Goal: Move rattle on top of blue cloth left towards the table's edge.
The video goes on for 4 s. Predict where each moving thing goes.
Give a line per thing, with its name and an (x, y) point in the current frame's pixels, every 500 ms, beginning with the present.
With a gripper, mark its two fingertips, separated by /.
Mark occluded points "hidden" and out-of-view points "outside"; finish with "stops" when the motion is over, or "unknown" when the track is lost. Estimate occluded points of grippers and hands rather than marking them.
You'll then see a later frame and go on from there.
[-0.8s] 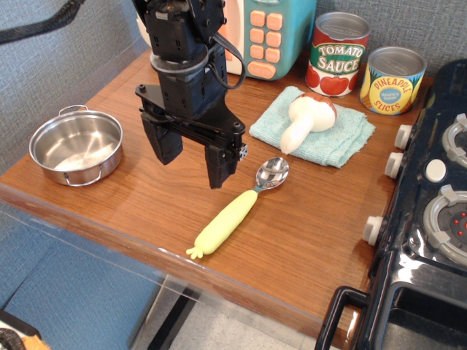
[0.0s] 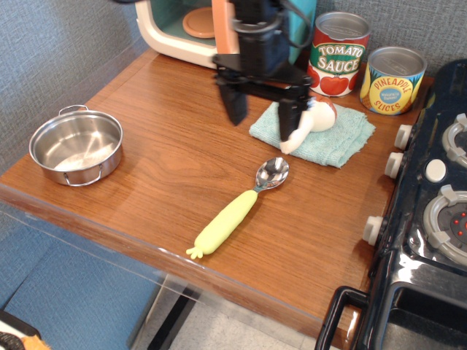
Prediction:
white and brown mushroom toy: (309, 120) (320, 118) (325, 117) (323, 96) (317, 85) (249, 73) (211, 76) (173, 79) (135, 82)
light blue cloth: (312, 127) (323, 127) (331, 127) (325, 139) (321, 147) stops
black robot gripper: (237, 122)/(287, 139) (285, 135)/(323, 149) (302, 139)/(322, 146) (301, 117)/(321, 124) (296, 106)/(317, 114) (227, 89)/(248, 96) (189, 88)/(213, 97) (151, 88)/(178, 99) (112, 87)/(144, 101)

